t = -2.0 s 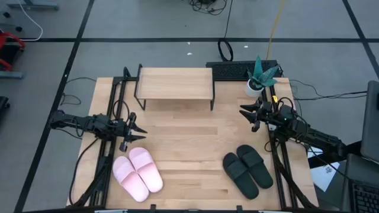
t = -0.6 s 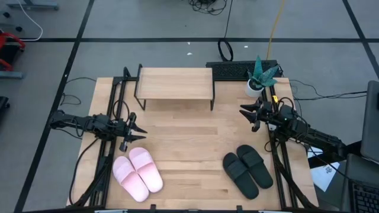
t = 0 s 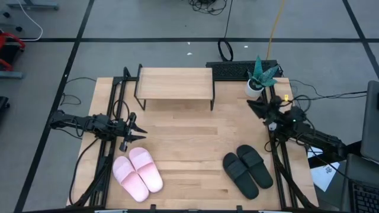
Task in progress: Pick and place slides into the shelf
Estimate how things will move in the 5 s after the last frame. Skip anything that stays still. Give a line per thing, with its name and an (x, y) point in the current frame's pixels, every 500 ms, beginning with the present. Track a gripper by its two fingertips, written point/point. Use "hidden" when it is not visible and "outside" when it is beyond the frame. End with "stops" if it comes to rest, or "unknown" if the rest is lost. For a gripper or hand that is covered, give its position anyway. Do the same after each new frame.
robot's left gripper: (147, 134)/(146, 138) (146, 125)/(146, 129) (126, 123)/(123, 128) (123, 120)/(118, 123) (128, 121)/(123, 124) (137, 143)/(132, 146) (145, 167)/(143, 170) (139, 169)/(139, 171) (145, 175)/(144, 176) (147, 180)/(148, 184) (146, 179)/(149, 182)
robot's right gripper: (246, 106)/(245, 103) (274, 101)/(270, 97) (284, 101)/(279, 96) (276, 101)/(270, 96) (273, 105)/(267, 99) (275, 114)/(268, 108) (269, 119)/(262, 113) stops

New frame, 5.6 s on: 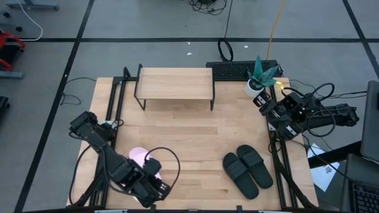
robot's left gripper: (157, 184)/(161, 186) (155, 184)/(159, 186) (135, 190)/(139, 192) (132, 194)/(136, 196) (128, 187)/(132, 189) (127, 181)/(131, 183) (126, 178)/(130, 180) (125, 175)/(128, 178) (122, 172)/(126, 174) stops
robot's right gripper: (271, 120)/(264, 114) (268, 121)/(262, 114) (264, 122)/(258, 116) (263, 122)/(258, 115) (262, 120)/(257, 113) (262, 119)/(257, 112) (262, 119)/(257, 112) (261, 118)/(257, 111) (261, 116)/(256, 109) stops

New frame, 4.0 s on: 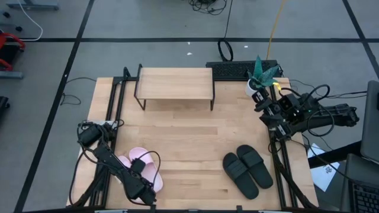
pink slide sandal: (130, 179) (130, 178) (130, 178) (130, 179) (132, 183) (141, 179) (164, 153) (169, 99) (157, 72) (150, 68) (152, 74)
robot's left gripper: (122, 172)/(126, 174) (123, 171)/(126, 173) (125, 171)/(125, 171) (124, 171)/(124, 171) (122, 175)/(122, 175) (128, 181)/(128, 181) (161, 144)/(161, 144) (169, 85)/(169, 85) (151, 55)/(151, 55) (153, 56)/(153, 56) (153, 65)/(153, 65)
robot's right gripper: (261, 116)/(256, 109) (261, 116)/(257, 109) (260, 114)/(256, 107) (261, 113)/(257, 106) (260, 111)/(256, 104) (259, 110)/(255, 103) (252, 101)/(250, 94) (254, 98)/(252, 92) (252, 86)/(253, 80) stops

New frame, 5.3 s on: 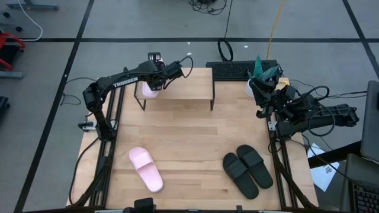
pink slide sandal: (153, 76) (152, 76) (150, 75) (150, 78) (148, 81) (147, 82) stops
robot's left gripper: (153, 67)/(153, 67) (151, 67)/(151, 67) (150, 67)/(150, 67) (151, 68)/(151, 68) (148, 72)/(148, 72) (147, 72)/(147, 73) (146, 74)/(146, 76) (146, 73)/(147, 78) (148, 71)/(149, 79) (148, 77)/(149, 87) (154, 123)/(157, 132)

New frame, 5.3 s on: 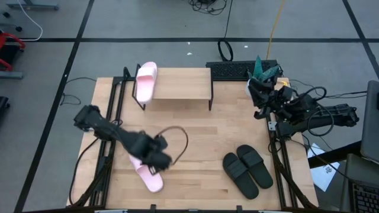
pink slide sandal: (146, 169) (146, 169) (146, 169) (146, 169) (148, 170) (160, 169) (185, 139) (180, 112) (174, 85) (171, 70) (173, 73)
robot's left gripper: (149, 149)/(154, 158) (144, 166)/(149, 175) (144, 165)/(148, 174) (139, 161)/(143, 169) (141, 166)/(141, 166) (153, 165)/(153, 165) (179, 131)/(179, 131) (173, 74)/(173, 74) (162, 56)/(162, 56) (168, 61)/(168, 61) (168, 63)/(168, 63)

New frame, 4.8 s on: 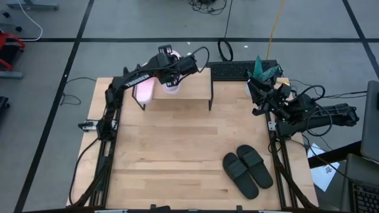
pink slide sandal: (172, 72) (175, 75) (178, 82) (169, 83) (167, 80) (166, 81) stops
robot's left gripper: (168, 62)/(168, 62) (171, 65)/(171, 65) (173, 68)/(173, 68) (165, 73)/(165, 73) (163, 70)/(163, 70) (163, 73)/(163, 73) (162, 72)/(162, 72) (161, 72)/(161, 72) (159, 76)/(159, 76) (160, 74)/(160, 75) (159, 71)/(159, 74)

